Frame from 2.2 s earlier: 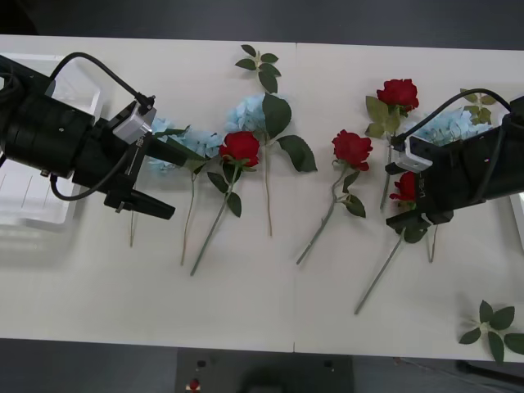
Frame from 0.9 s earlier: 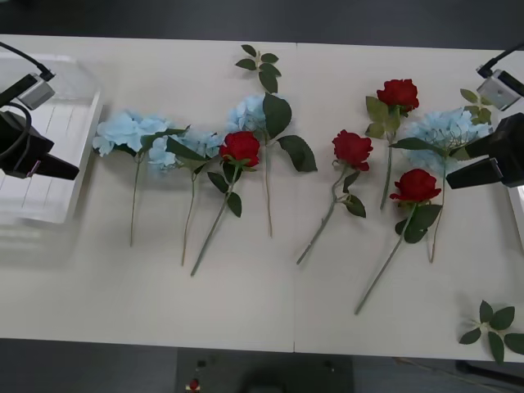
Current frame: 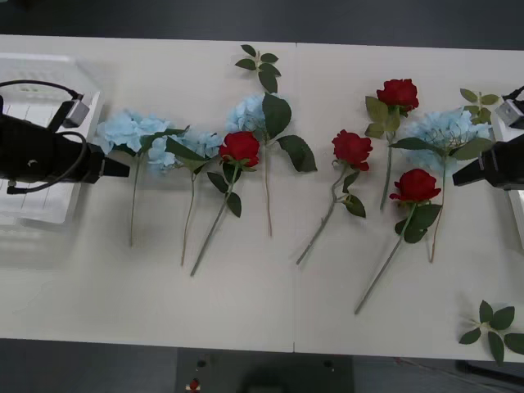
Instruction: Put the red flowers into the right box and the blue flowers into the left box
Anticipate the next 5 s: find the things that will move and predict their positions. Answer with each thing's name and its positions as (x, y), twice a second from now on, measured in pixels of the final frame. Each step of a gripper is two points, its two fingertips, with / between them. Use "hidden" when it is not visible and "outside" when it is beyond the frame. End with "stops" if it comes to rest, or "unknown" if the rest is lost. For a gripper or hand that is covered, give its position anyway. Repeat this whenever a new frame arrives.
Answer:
blue hydrangea flower: (134, 156) (134, 156) (134, 156) (134, 156) (133, 155) (129, 153) (113, 137) (84, 110) (30, 59) (3, 40) (3, 74)
large blue hydrangea flower: (444, 162) (444, 162) (444, 162) (444, 162) (444, 162) (444, 162) (443, 162) (447, 157) (471, 128) (476, 88) (459, 80)
left gripper: (129, 173)/(125, 168) (136, 185)/(133, 179) (143, 185)/(126, 181) (149, 186)/(121, 183) (143, 189)/(122, 186) (131, 188)/(127, 186) (108, 169)/(104, 167) (75, 141)/(73, 139) (37, 108)/(35, 103) outside (3, 119)/(2, 114)
right gripper: (454, 179)/(471, 164) (453, 188)/(477, 178) (440, 193)/(467, 185) (426, 198)/(457, 193) (412, 198)/(448, 195) (414, 194)/(447, 192) (430, 195)/(447, 193) (449, 190)/(453, 189) (480, 165)/(484, 163) (483, 135)/(487, 132) (452, 133)/(454, 129)

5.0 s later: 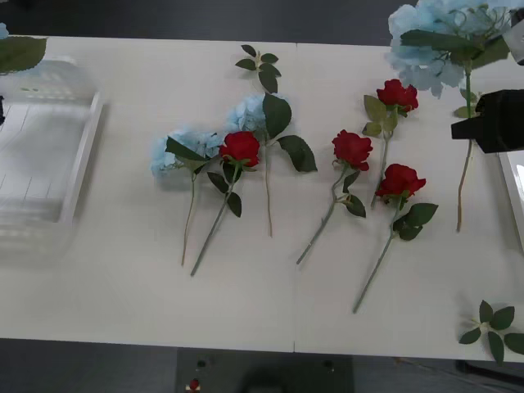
blue hydrangea flower: (3, 74) (5, 83) (3, 82) (11, 102) (23, 133) (16, 130) (16, 130) (16, 130) (16, 130) hidden hidden
large blue hydrangea flower: (459, 80) (383, 66) (297, 56) (264, 41) (244, 32) (242, 37) (217, 35) (196, 31) (187, 31) stops
left gripper: (3, 119)/(2, 114) (10, 121)/(9, 117) (9, 119)/(7, 115) outside outside outside (56, 90)/(51, 99) (87, 98)/(79, 108) (138, 111)/(127, 122) (179, 122)/(171, 137) (208, 133)/(203, 148)
right gripper: (452, 133)/(454, 129) (380, 119)/(381, 115) (297, 109)/(298, 105) (264, 95)/(264, 91) (242, 85)/(242, 81) (241, 91)/(241, 87) (216, 89)/(216, 85) (193, 87)/(193, 83) (184, 90)/(184, 86) stops

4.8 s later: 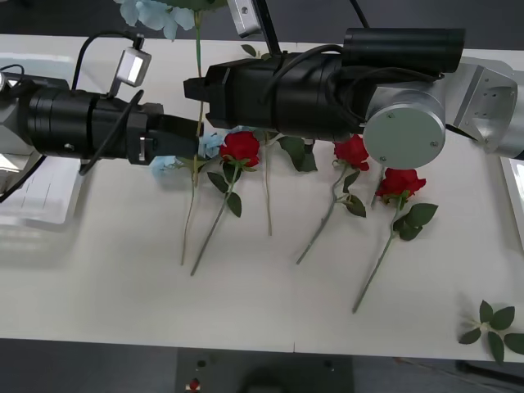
large blue hydrangea flower: (187, 31) (187, 31) (190, 31) (192, 35) (180, 26) (134, 20) (47, 56) hidden hidden hidden (2, 94)
left gripper: (203, 129)/(197, 146) (216, 139)/(211, 152) (218, 143)/(216, 149) (218, 143)/(216, 147) (207, 131)/(206, 135) (162, 110)/(161, 114) (69, 99)/(68, 103) outside outside outside outside
right gripper: (184, 90)/(184, 86) (184, 90)/(184, 86) (186, 89)/(186, 85) (175, 91)/(189, 88) (166, 95)/(186, 92) (231, 101)/(247, 98) (315, 143)/(327, 137) (356, 180)/(371, 173) (367, 197)/(388, 193) (366, 216)/(394, 214) (359, 230)/(391, 231)

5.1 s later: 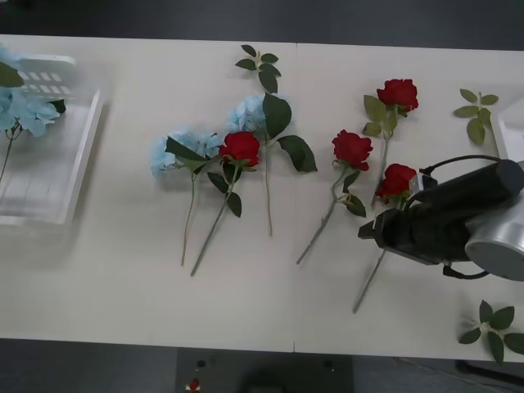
large blue hydrangea flower: (2, 94) (28, 124) stops
red rose: (397, 222) (397, 222) (397, 222) (397, 223) (419, 206) (491, 131) hidden hidden hidden hidden hidden
left gripper: outside outside (10, 171)/(0, 173) outside outside (58, 152)/(44, 150) (127, 186)/(107, 181) (165, 199)/(142, 195) (187, 199)/(161, 195) (188, 195)/(163, 193) (198, 194)/(173, 193)
right gripper: (359, 233)/(391, 234) (358, 237)/(394, 242) (358, 239)/(395, 245) (386, 245)/(390, 246) (411, 227)/(415, 228) outside outside outside outside outside (489, 130)/(505, 134)

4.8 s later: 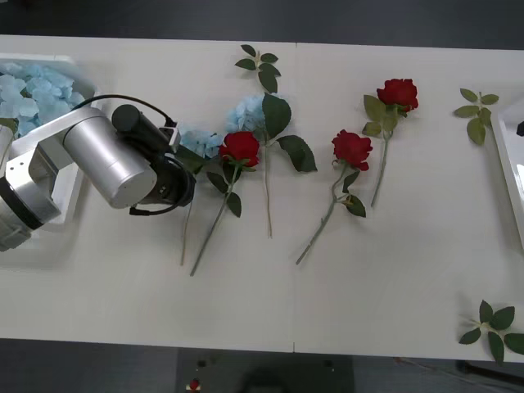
blue hydrangea flower: (189, 172) (189, 172) (191, 174) (194, 174) (187, 175) (137, 148) (62, 99) hidden hidden hidden (2, 123)
red rose with light leaves: (389, 128) (389, 128) (389, 128) (389, 128) (389, 128) (399, 130) hidden hidden hidden hidden (522, 147)
left gripper: (194, 193)/(169, 192) (204, 195)/(178, 194) (204, 200)/(180, 198) (196, 202)/(188, 201) (183, 204)/(179, 203) (134, 181)/(130, 179) (62, 138)/(58, 136) outside outside outside outside
right gripper: (517, 131)/(522, 134) (447, 129)/(478, 134) (396, 137)/(429, 144) (372, 143)/(404, 151) (374, 149)/(400, 155) (390, 153)/(398, 156) outside outside outside outside outside

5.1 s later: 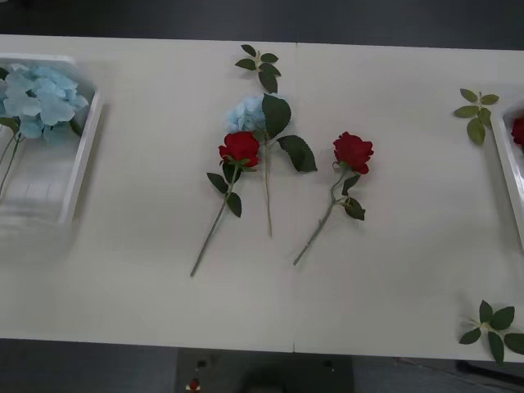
red rose with bent stem: (341, 188) (341, 188) (341, 188) (341, 188) (341, 188) (336, 184) (333, 180) (348, 187) (354, 189) stops
left gripper: outside (9, 158)/(0, 159) (15, 163)/(0, 164) outside outside (97, 129)/(64, 128) (162, 160)/(133, 160) (196, 171)/(168, 169) (222, 183)/(195, 180) (244, 195)/(218, 192) (243, 195)/(218, 192)
right gripper: outside (506, 126)/(522, 136) (407, 157)/(435, 178) (331, 183)/(365, 207) (308, 199)/(336, 218) (321, 205)/(326, 208) (320, 202)/(324, 205) (387, 172)/(393, 175) (393, 171)/(412, 176) (358, 189)/(396, 196) (337, 190)/(371, 205)

